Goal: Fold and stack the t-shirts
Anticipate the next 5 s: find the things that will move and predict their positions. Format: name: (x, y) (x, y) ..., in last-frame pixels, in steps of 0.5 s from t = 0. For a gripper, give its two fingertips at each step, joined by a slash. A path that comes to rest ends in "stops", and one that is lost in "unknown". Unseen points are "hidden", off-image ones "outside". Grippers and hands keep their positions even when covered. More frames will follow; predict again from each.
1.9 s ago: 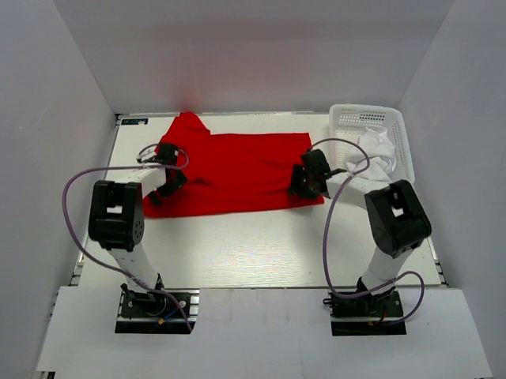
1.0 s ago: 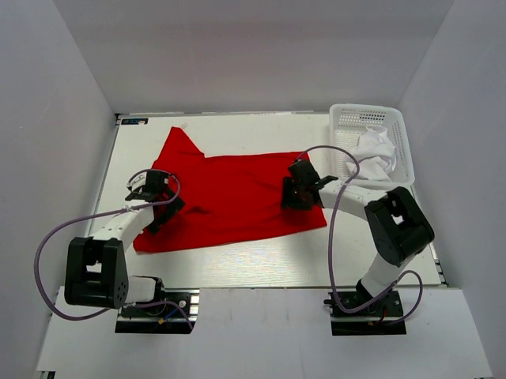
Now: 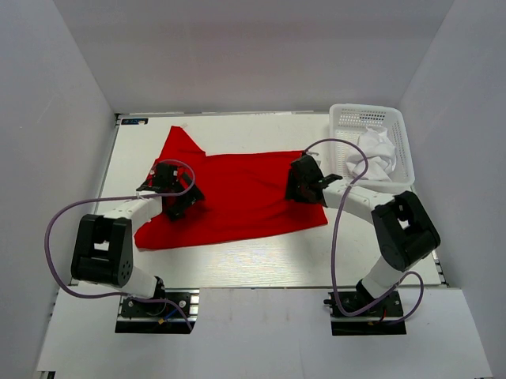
red t-shirt: (226, 195) (226, 195) (226, 195) (226, 195) (226, 195) (226, 195) (226, 195) (226, 196) (228, 198) (228, 203) (229, 208)
robot's left gripper: (186, 214)/(204, 199) (195, 186)/(213, 172) (196, 153)/(216, 143) (167, 126)/(187, 115) (173, 135)/(190, 127) (180, 131)/(185, 129) (182, 130)/(182, 130) (181, 135)/(181, 135) (165, 145)/(165, 145) (157, 189)/(157, 189) (158, 237)/(171, 224)
robot's right gripper: (288, 196)/(302, 198) (291, 201)/(305, 203) (293, 188)/(311, 191) (286, 155)/(304, 158) (285, 138)/(302, 141) (285, 145)/(301, 148) (287, 146)/(301, 149) (296, 152)/(296, 152) (298, 148)/(298, 148) (303, 155)/(303, 155) (307, 187)/(316, 188)

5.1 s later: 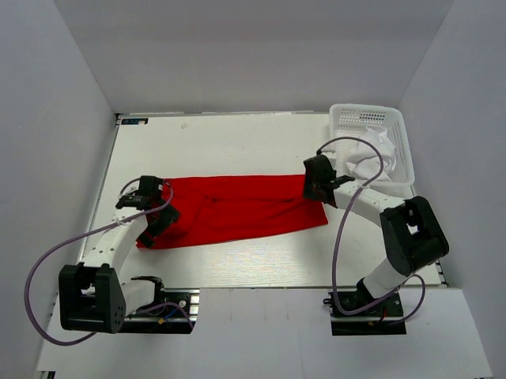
red t-shirt: (229, 208) (229, 208) (233, 199) (236, 190) (237, 185) (236, 185) (236, 185) (236, 185) (236, 184) (235, 177) (235, 165)
robot's left gripper: (155, 242)/(173, 223) (163, 215)/(181, 197) (169, 195)/(188, 181) (224, 125)/(240, 119) (232, 125)/(248, 119) (208, 113)/(229, 107) (200, 249)/(219, 238) (206, 267)/(219, 260) (216, 259)/(216, 259) (215, 240)/(215, 240) (217, 191)/(217, 191)
robot's right gripper: (309, 192)/(321, 194) (292, 178)/(315, 180) (278, 194)/(299, 195) (242, 262)/(256, 245) (237, 263)/(246, 243) (247, 250)/(262, 232) (259, 254)/(276, 241) (260, 260)/(274, 252) (262, 253)/(265, 251) (263, 242)/(263, 242) (259, 193)/(259, 193)

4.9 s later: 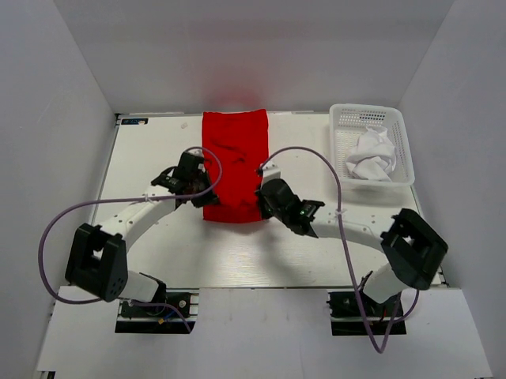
red t-shirt: (235, 167) (236, 160) (236, 157) (236, 156) (236, 156) (236, 156) (236, 166) (237, 186) (237, 191) (236, 187) (236, 182)
robot's left gripper: (217, 201)/(217, 201) (213, 167)/(213, 167) (215, 160)/(215, 160) (194, 140)/(214, 130) (194, 201)/(215, 191) (203, 200)/(208, 198) (207, 206)/(207, 206) (201, 209)/(201, 209) (198, 187)/(198, 187) (201, 158)/(201, 158) (196, 153)/(215, 141)
robot's right gripper: (259, 202)/(259, 202) (257, 166)/(257, 166) (259, 159)/(259, 159) (251, 152)/(271, 149) (261, 189)/(281, 188) (263, 195)/(270, 195) (268, 201)/(268, 201) (274, 216)/(274, 216) (270, 190)/(270, 190) (271, 166)/(271, 166) (264, 151)/(282, 155)

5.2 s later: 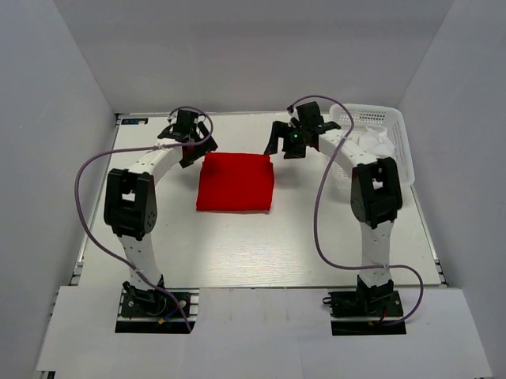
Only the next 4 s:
red t-shirt: (236, 182) (236, 182) (236, 181) (229, 176) (185, 162) (152, 150) (142, 150) stops
robot's left gripper: (193, 162)/(213, 150) (195, 182)/(215, 172) (197, 191)/(213, 185) (201, 177)/(201, 177) (148, 150)/(148, 150) (115, 150)/(115, 150) (107, 157)/(119, 148) (119, 146)/(138, 131) (208, 188)/(229, 181)
robot's right gripper: (265, 154)/(283, 157) (249, 178)/(264, 178) (248, 178)/(262, 180) (254, 164)/(268, 160) (270, 171)/(288, 168) (280, 165)/(300, 164) (279, 165)/(298, 163) (271, 164)/(288, 160) (285, 195)/(302, 194)

